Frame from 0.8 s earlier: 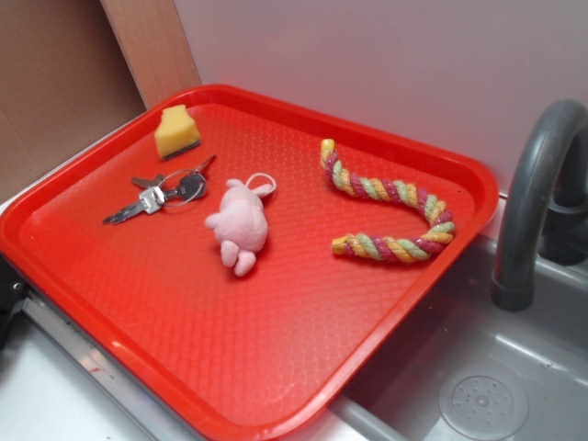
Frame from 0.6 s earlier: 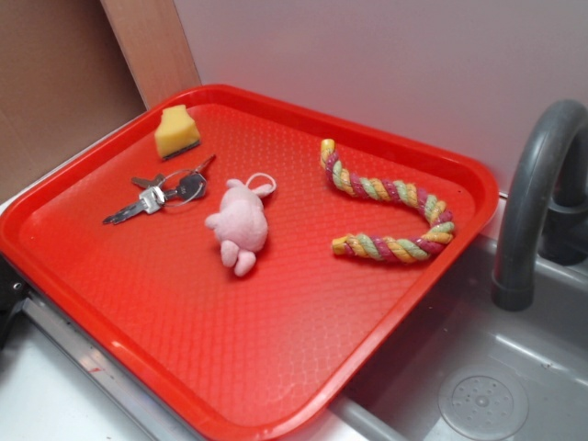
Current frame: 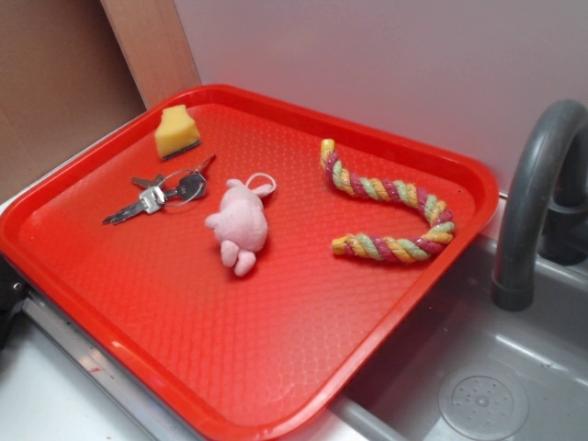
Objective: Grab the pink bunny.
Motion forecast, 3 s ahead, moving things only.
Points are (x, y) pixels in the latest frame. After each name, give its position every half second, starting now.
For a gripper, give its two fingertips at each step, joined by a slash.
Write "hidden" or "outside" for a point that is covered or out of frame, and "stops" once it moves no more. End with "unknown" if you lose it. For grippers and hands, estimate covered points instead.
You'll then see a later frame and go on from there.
pink plush bunny: (241, 223) (243, 223) (253, 224) (263, 225) (259, 226) (162, 188) (73, 104)
robot's right gripper: outside (66, 104)/(125, 98) (143, 175)/(213, 153) (210, 234)/(274, 206) (249, 242)/(305, 218) (182, 200)/(226, 190) (88, 110)/(120, 112)

